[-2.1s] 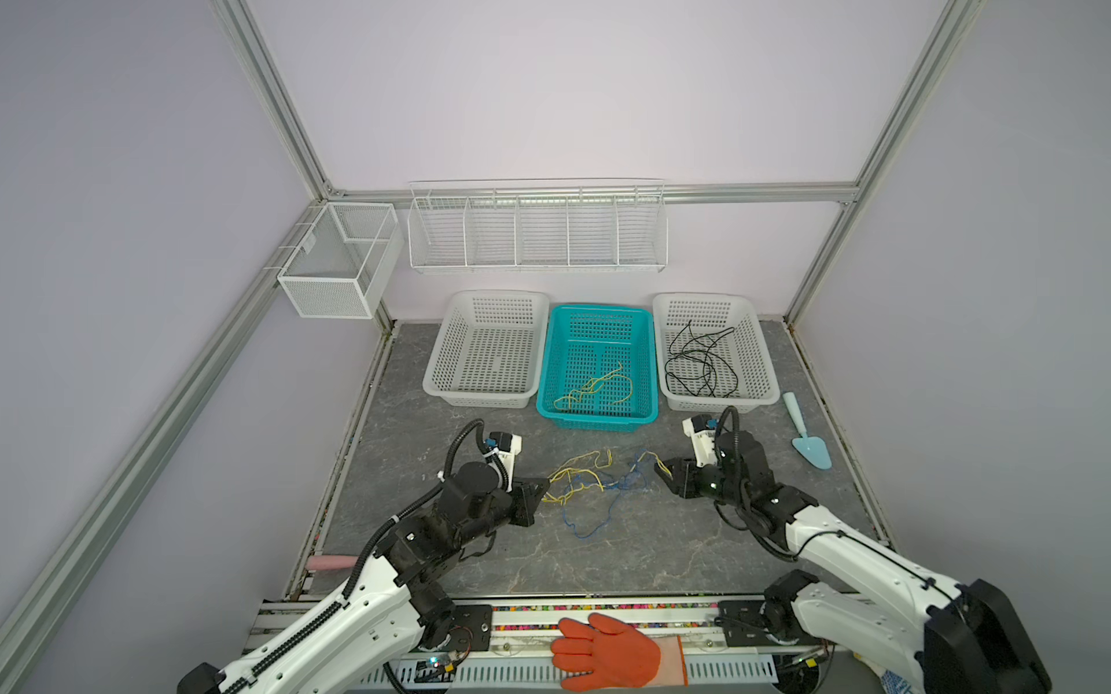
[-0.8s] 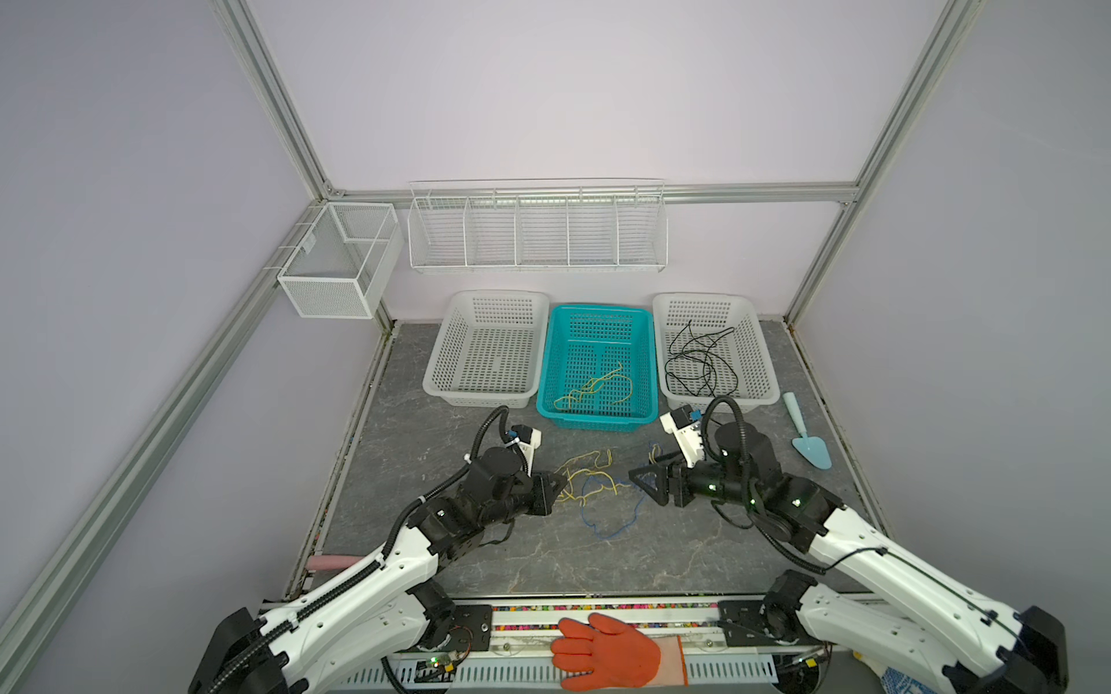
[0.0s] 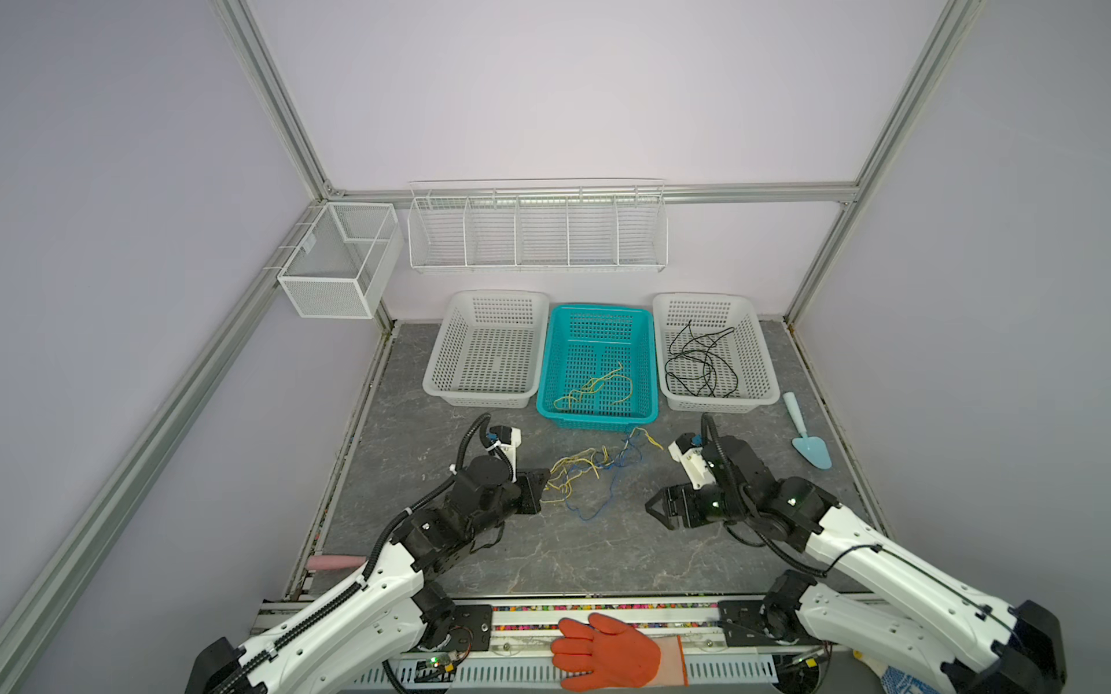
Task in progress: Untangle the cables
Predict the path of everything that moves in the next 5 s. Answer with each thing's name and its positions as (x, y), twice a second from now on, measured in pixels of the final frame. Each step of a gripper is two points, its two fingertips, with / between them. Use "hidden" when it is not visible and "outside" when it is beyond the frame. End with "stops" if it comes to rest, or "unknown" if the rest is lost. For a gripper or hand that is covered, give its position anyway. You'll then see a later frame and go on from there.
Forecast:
yellow cable: (576, 470) (576, 475) (581, 486) (583, 486) (583, 476) (582, 465) (580, 455) (571, 446) (559, 446) stops
yellow cable: (618, 451) (620, 462) (621, 474) (616, 486) (616, 491) (616, 499) (615, 505) (610, 499) (594, 507) stops
blue cable: (604, 484) (606, 491) (609, 510) (613, 519) (615, 516) (612, 504) (610, 497) (611, 508) (608, 514) stops
blue cable: (614, 463) (616, 474) (616, 489) (620, 503) (618, 503) (611, 495) (607, 490) (612, 495) (604, 503) stops
left gripper: (550, 470)/(549, 475) (554, 477)/(552, 482) (568, 481)/(566, 486) (573, 486)/(571, 491) (573, 488)/(573, 494) (571, 486)/(573, 494) (569, 483)/(573, 494) (568, 480)/(574, 490) stops
right gripper: (663, 493)/(644, 507) (663, 489)/(641, 505) (609, 472)/(588, 496) (597, 475)/(581, 493) (593, 472)/(582, 482) (597, 456)/(591, 462) (602, 443)/(598, 446) (607, 444)/(603, 447) (604, 453)/(601, 458) stops

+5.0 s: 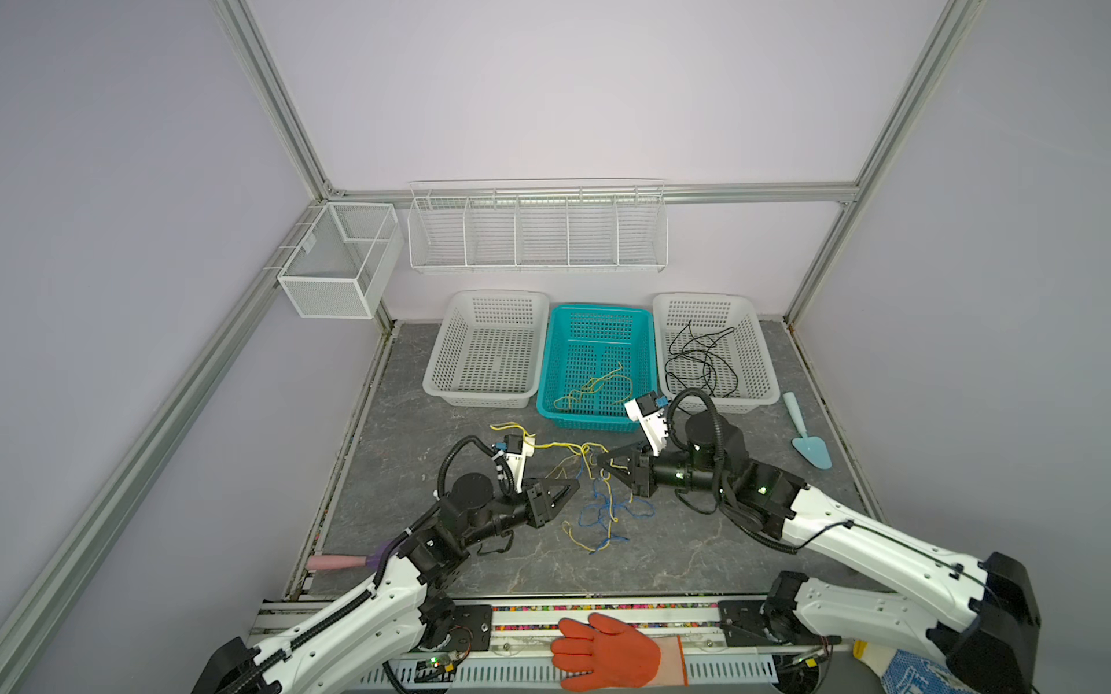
yellow cable: (559, 446) (569, 472) (564, 480) (559, 486) (558, 484) (557, 483) (589, 473) (633, 460) (657, 454) (652, 457) (641, 445)
yellow cable: (597, 507) (576, 517) (569, 517) (562, 517) (561, 518) (561, 519) (569, 517) (580, 515) (581, 511) (565, 505) (561, 492)
blue cable: (609, 519) (592, 512) (585, 516) (580, 519) (580, 520) (580, 520) (586, 520) (595, 520) (592, 520) (570, 519) (553, 500)
blue cable: (604, 507) (587, 494) (580, 498) (575, 501) (575, 501) (575, 501) (580, 503) (587, 504) (585, 504) (566, 501) (557, 484)
left gripper: (575, 479)/(580, 486) (571, 481)/(575, 488) (564, 485)/(566, 493) (559, 489)/(559, 498) (559, 489)/(559, 498) (559, 489)/(559, 498) (559, 489)/(559, 497) (559, 489)/(559, 495) (558, 487)/(558, 493) stops
right gripper: (601, 456)/(597, 462) (604, 470)/(601, 475) (619, 479)/(606, 492) (626, 489)/(606, 507) (595, 503)/(580, 519) (575, 502)/(566, 513) (598, 484)/(593, 492) (636, 464)/(631, 470) (658, 453)/(654, 458) (658, 459)/(654, 463) (645, 451)/(641, 455)

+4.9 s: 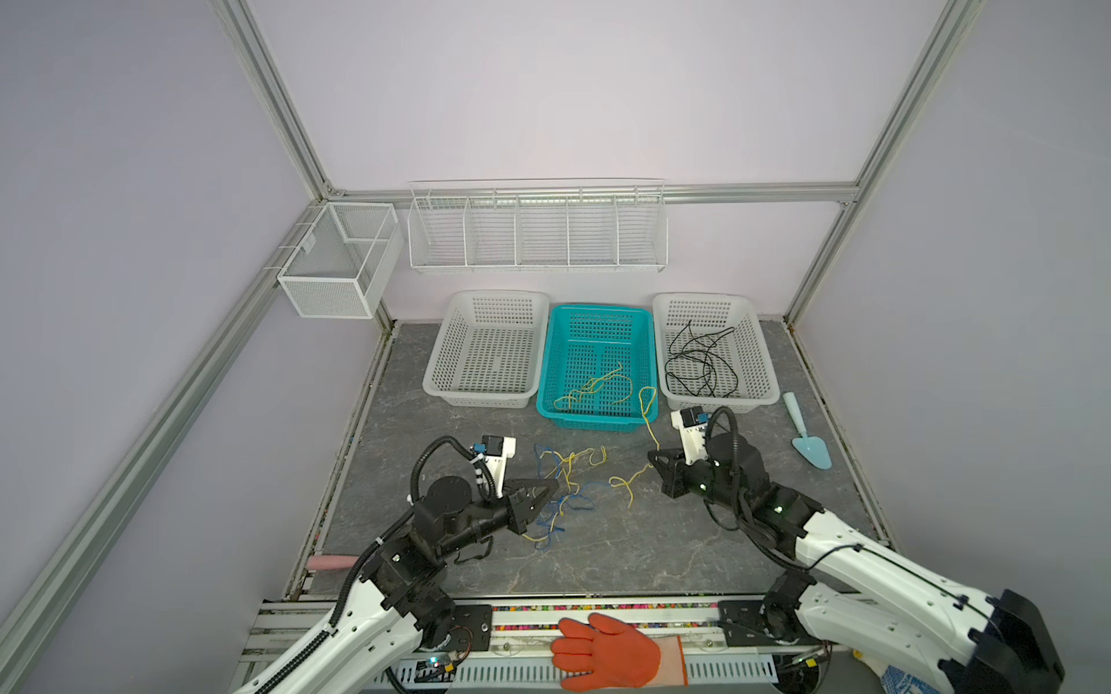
yellow cable: (646, 446) (620, 442) (632, 434) (641, 434) (663, 439) (676, 455) (672, 456) (661, 446) (654, 439) (648, 435) (642, 422)
yellow cable: (559, 496) (571, 474) (564, 477) (583, 482) (605, 500) (616, 499) (617, 518) (619, 527) stops
blue cable: (554, 508) (550, 465) (545, 488) (548, 491) (574, 499) (588, 507) (596, 535) (601, 550) (596, 554) (599, 557) (607, 552)
blue cable: (557, 489) (554, 462) (543, 474) (543, 478) (553, 483) (549, 480) (575, 510) (592, 531) (591, 541) (596, 547) (603, 545)
left gripper: (559, 481)/(559, 486) (564, 479)/(566, 484) (555, 489)/(555, 494) (536, 495)/(537, 501) (521, 494)/(523, 499) (480, 472)/(483, 478) (531, 472)/(531, 481) (580, 475)/(579, 486) (601, 490)/(600, 498) (622, 502)/(621, 510) (631, 498)/(631, 506)
right gripper: (649, 451)/(646, 455) (627, 449)/(623, 455) (642, 439)/(639, 444) (653, 437)/(650, 443) (674, 439)/(670, 444) (690, 452)/(686, 458) (683, 452)/(679, 457) (668, 442)/(665, 446) (665, 433)/(661, 438) (659, 428)/(655, 433) (652, 414)/(649, 420)

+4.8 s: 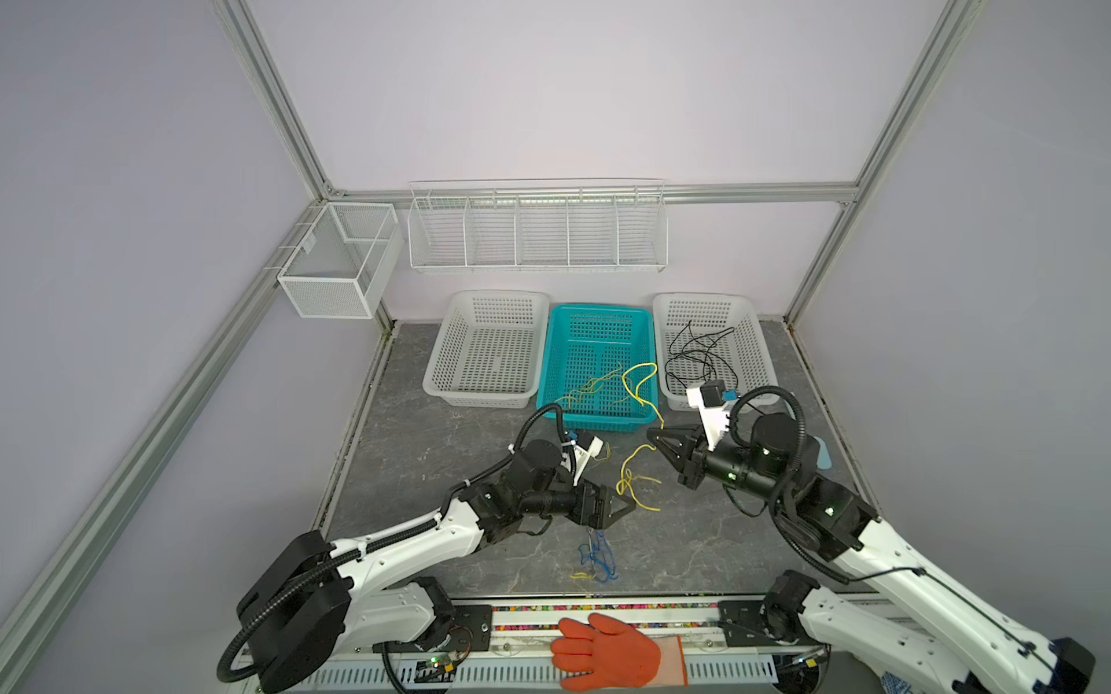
yellow cable: (641, 435) (644, 401) (606, 356) (599, 380) (595, 377) stops
yellow cable: (616, 531) (627, 529) (627, 529) (627, 529) (627, 529) (627, 529) (627, 529) (627, 529) (627, 527) (608, 499) (594, 477)
blue cable: (599, 557) (618, 545) (618, 540) (618, 540) (618, 540) (618, 540) (618, 540) (618, 540) (622, 534) (589, 482) (562, 442)
blue cable: (597, 548) (613, 540) (609, 526) (609, 526) (609, 526) (609, 526) (609, 526) (609, 526) (616, 526) (610, 503) (603, 484)
left gripper: (634, 500)/(634, 508) (627, 494)/(627, 503) (590, 491)/(588, 501) (582, 496)/(580, 506) (580, 496)/(579, 507) (580, 497)/(579, 507) (582, 499)/(581, 509) (583, 500)/(581, 510) (584, 500)/(583, 510) (584, 499)/(582, 509) (575, 497)/(580, 508)
right gripper: (649, 427)/(646, 432) (656, 396)/(653, 401) (625, 356)/(621, 363) (614, 349)/(610, 359) (624, 360)/(614, 371) (637, 411)/(621, 423) (647, 510)/(630, 526) (640, 540)/(628, 554) (631, 536)/(626, 545) (624, 509)/(621, 515) (621, 493)/(618, 498)

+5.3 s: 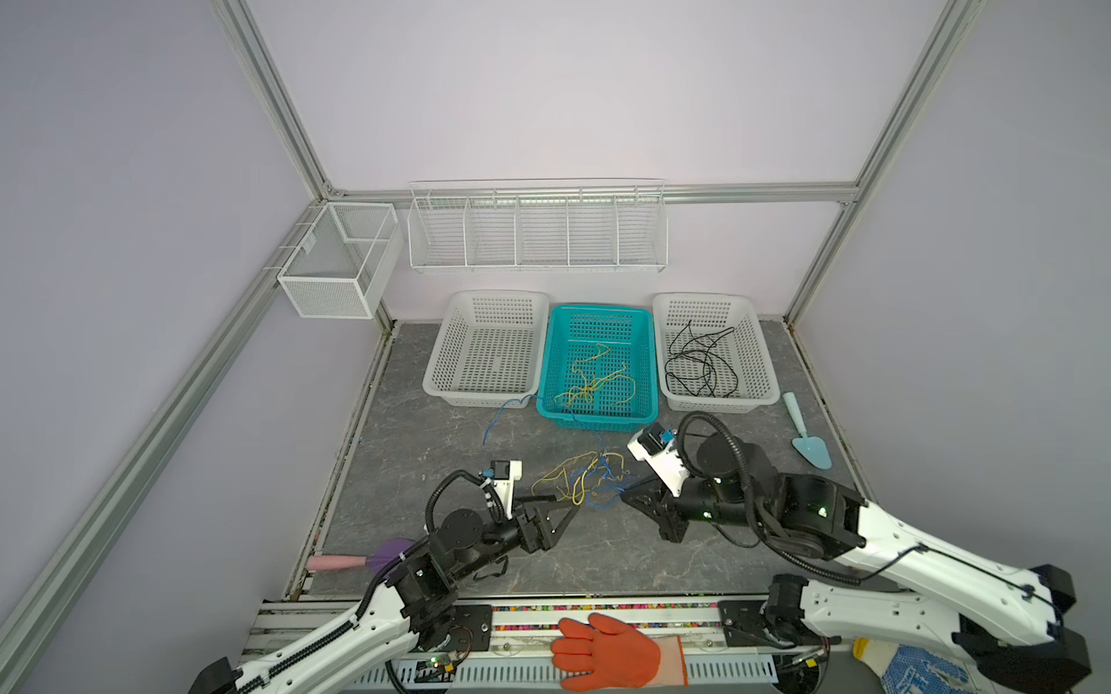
yellow cable: (592, 474) (595, 472) (592, 470) (592, 466) (589, 465) (582, 465) (573, 466) (562, 465) (548, 466) (546, 463) (525, 465)
yellow cable: (568, 470) (568, 468) (568, 468) (568, 468) (567, 468) (560, 466) (541, 462) stops
blue cable: (559, 434) (561, 429) (561, 427) (561, 418) (560, 418) (560, 422) (570, 449) (605, 512) (614, 495) (613, 480) (623, 461)
blue cable: (602, 481) (602, 479) (602, 477) (602, 473) (599, 473) (596, 478) (593, 476) (590, 483) (576, 480) (559, 489) (559, 481)
left gripper: (568, 496)/(578, 508) (562, 494)/(573, 501) (568, 493)/(575, 498) (570, 489)/(576, 494) (577, 487)/(582, 492) (568, 485)/(574, 490) (552, 481)/(557, 486) (526, 477)/(531, 483) (513, 477)/(519, 482) (516, 470)/(520, 475) (500, 473)/(503, 478)
right gripper: (621, 491)/(618, 496) (623, 489)/(620, 494) (621, 488)/(618, 493) (619, 482)/(616, 488) (616, 483)/(612, 488) (617, 485)/(613, 491) (632, 492)/(628, 497) (659, 496)/(655, 501) (663, 498)/(660, 503) (674, 491)/(671, 496) (692, 479)/(688, 484)

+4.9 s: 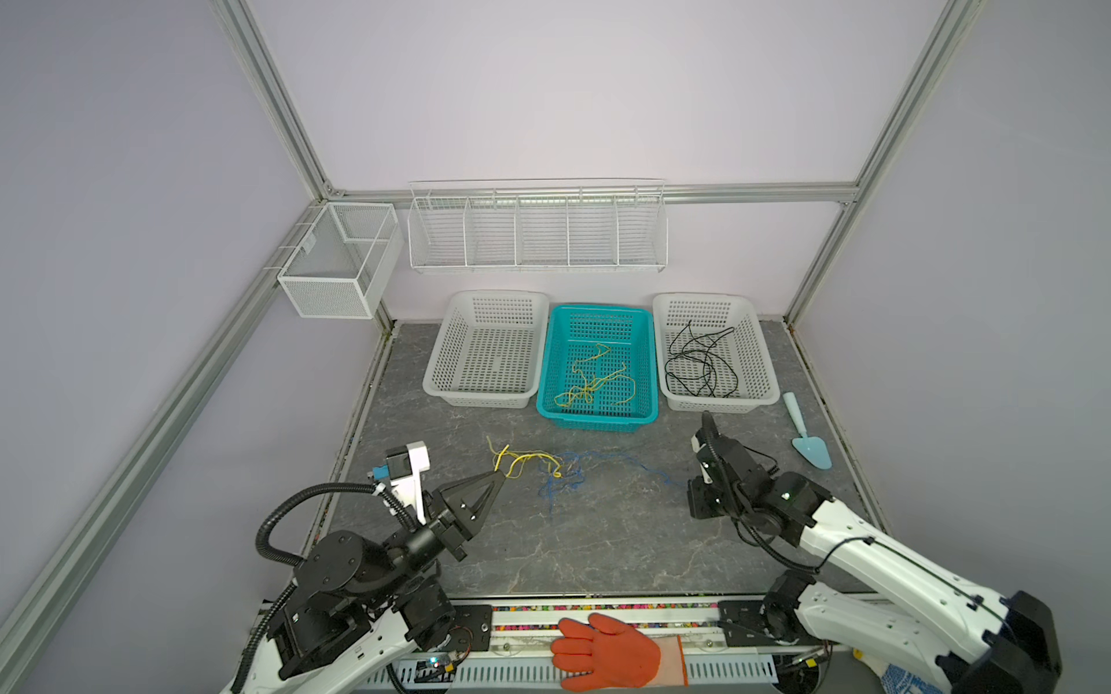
yellow cable: (528, 463) (514, 474) (510, 479) (497, 476) stops
blue cable: (621, 465) (628, 446) (606, 404) (521, 346) (500, 353) (472, 363) (466, 365) (460, 367) (466, 370) stops
blue cable: (561, 481) (554, 482) (538, 507) (524, 500) stops
left gripper: (502, 470)/(505, 475) (491, 484)/(495, 488) (502, 481)/(505, 486) (487, 482)/(491, 487) stops
right gripper: (691, 482)/(687, 488) (694, 463)/(691, 468) (670, 406)/(667, 411) (577, 320)/(574, 325) (533, 326)/(530, 331) (497, 353)/(493, 358) (490, 364)/(486, 369) (499, 363)/(493, 369) (521, 364)/(513, 372) (544, 364)/(532, 376) (576, 429)/(562, 439)

